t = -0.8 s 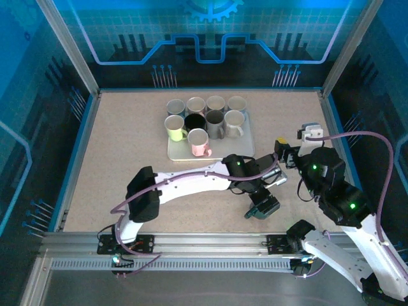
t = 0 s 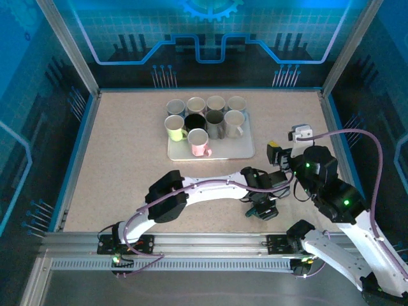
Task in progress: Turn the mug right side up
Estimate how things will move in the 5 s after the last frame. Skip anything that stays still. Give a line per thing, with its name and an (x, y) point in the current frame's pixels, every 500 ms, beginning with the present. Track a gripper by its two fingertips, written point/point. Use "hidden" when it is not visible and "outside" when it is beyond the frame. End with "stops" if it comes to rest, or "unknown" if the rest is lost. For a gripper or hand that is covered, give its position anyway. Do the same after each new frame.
dark green mug: (259, 208) (242, 185) (208, 151) (196, 138) (194, 132) (197, 134) (201, 138) (207, 142) (234, 142) (231, 154) (223, 147)
robot's left gripper: (259, 196)/(268, 212) (237, 173)/(249, 189) (200, 147)/(214, 153) (189, 134)/(194, 136) (195, 130)/(194, 134) (197, 132)/(196, 136) (200, 137)/(201, 141) (190, 147)/(195, 154) (162, 157)/(178, 168) (156, 163)/(174, 175) (155, 163)/(174, 175)
robot's right gripper: (272, 142)/(294, 137) (270, 135)/(292, 130) (257, 135)/(277, 129) (230, 155)/(240, 150) (218, 152)/(218, 152) (211, 154)/(211, 154) (207, 153)/(207, 153) (214, 157)/(214, 157) (240, 156)/(242, 155) (238, 164)/(240, 162) (231, 156)/(233, 154)

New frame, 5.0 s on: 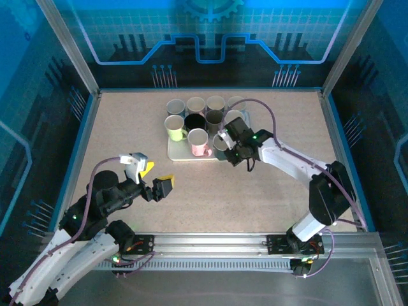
robot's left gripper: (155, 163)/(174, 175) (155, 163)/(174, 175) (156, 163)/(174, 175) (156, 163)/(174, 175) (151, 159)/(172, 169) (154, 148)/(177, 159) (132, 144)/(155, 145) stops
robot's right gripper: (231, 156)/(233, 154) (228, 153)/(230, 151) (227, 151)/(229, 150) (224, 153)/(230, 148) (222, 150)/(242, 138) (232, 151)/(253, 138) (253, 138)/(277, 132) (265, 151)/(287, 148) (263, 142)/(284, 139) (264, 143)/(286, 140) (261, 145)/(282, 141)

